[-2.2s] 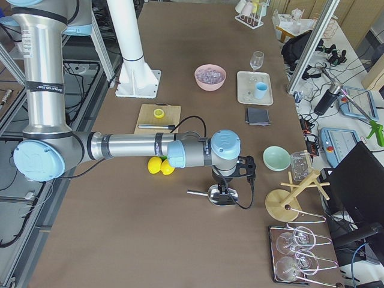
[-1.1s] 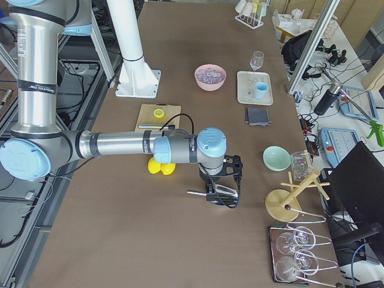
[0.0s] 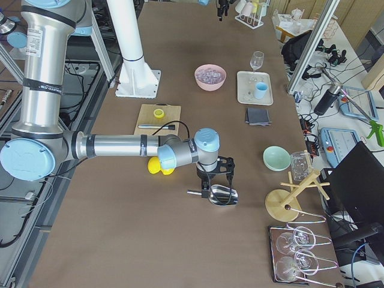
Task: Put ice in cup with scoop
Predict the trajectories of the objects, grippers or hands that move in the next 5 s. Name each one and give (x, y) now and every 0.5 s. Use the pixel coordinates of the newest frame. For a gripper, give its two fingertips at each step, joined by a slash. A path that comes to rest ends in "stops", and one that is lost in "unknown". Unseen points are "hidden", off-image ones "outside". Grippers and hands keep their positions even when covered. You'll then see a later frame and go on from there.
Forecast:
metal scoop: (218, 195) (218, 195) (218, 195) (218, 195) (218, 195) (219, 191) (221, 183) (225, 168) (233, 142) (242, 116) (241, 102)
robot's left gripper: (226, 16)/(221, 21) (230, 23)/(221, 26) (228, 38)/(218, 40) (222, 56)/(210, 57) (218, 68)/(206, 69) (219, 69)/(207, 71) (219, 69)/(207, 71) (219, 69)/(207, 71) (218, 73)/(206, 74) stops
robot's right gripper: (206, 177)/(205, 195) (203, 180)/(202, 198) (198, 183)/(196, 200) (196, 190)/(194, 205) (195, 191)/(194, 204) (195, 188)/(194, 200) (193, 187)/(193, 191) (205, 170)/(206, 174) (220, 150)/(222, 153) (225, 131)/(228, 133) (223, 107)/(226, 109)

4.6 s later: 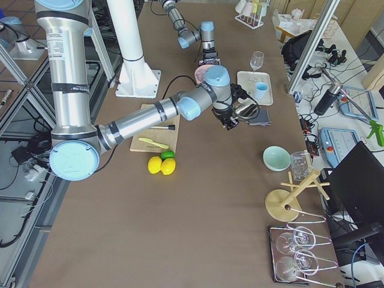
metal scoop: (244, 111) (241, 100) (235, 92) (225, 87) (217, 82) (211, 78) (209, 76) stops
robot's right gripper: (225, 126)/(229, 128) (223, 104)/(226, 106) (223, 102)/(227, 104) (218, 98)/(222, 99) (212, 90)/(216, 91) (206, 84)/(209, 84) (204, 79)/(207, 80) (205, 76)/(209, 76) (207, 75)/(210, 75) (209, 75)/(213, 75) (209, 81)/(213, 81)

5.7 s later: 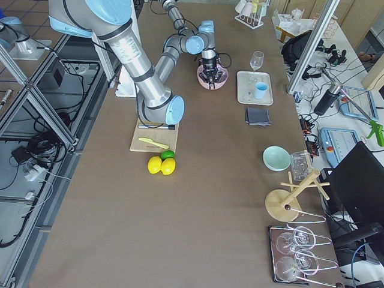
metal scoop: (212, 77) (213, 76) (214, 75) (216, 73) (217, 71) (230, 73) (246, 77) (254, 82) (257, 87) (255, 87) (254, 88)
robot's left gripper: (217, 73)/(205, 74) (217, 73)/(204, 74) (217, 73)/(204, 74) (217, 73)/(205, 74) (217, 72)/(205, 74) (217, 72)/(205, 74) (218, 71)/(205, 73) (218, 63)/(206, 64) (220, 56)/(208, 56) (225, 41)/(214, 42) (231, 22)/(222, 25)
robot's right gripper: (210, 89)/(213, 89) (208, 89)/(211, 89) (207, 88)/(210, 88) (206, 89)/(209, 90) (205, 87)/(208, 88) (213, 87)/(216, 88) (229, 92)/(232, 94) (239, 97)/(242, 98) (241, 100)/(244, 102) (238, 97)/(241, 99) (238, 96)/(241, 97)

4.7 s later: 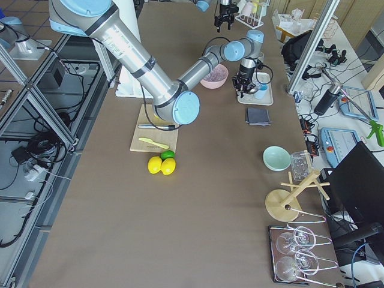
metal scoop: (254, 88) (254, 88) (254, 87) (256, 87) (257, 87) (257, 89) (253, 100) (249, 111) (240, 137) (231, 154) (223, 165)
robot's left gripper: (228, 32)/(218, 34) (232, 14)/(225, 18) outside/(223, 3) outside/(219, 2) outside outside outside outside stops
robot's right gripper: (238, 96)/(241, 98) (239, 95)/(242, 96) (242, 94)/(245, 96) (245, 93)/(248, 94) (247, 92)/(250, 94) (249, 91)/(253, 92) (244, 94)/(247, 95) (227, 117)/(229, 120) (211, 147)/(211, 150) (206, 164)/(205, 174) (205, 172)/(204, 191)

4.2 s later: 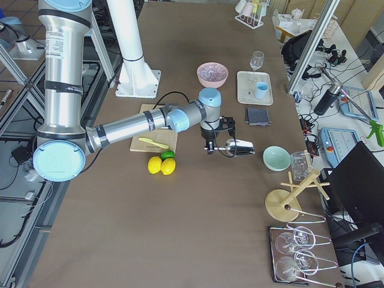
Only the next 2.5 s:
metal scoop: (236, 148) (228, 159) (220, 170) (217, 174) stops
robot's right gripper: (207, 155)/(207, 159) (205, 166)/(205, 183) (203, 177)/(203, 198) (200, 190)/(199, 211) (200, 189)/(198, 210) (199, 184)/(197, 206)

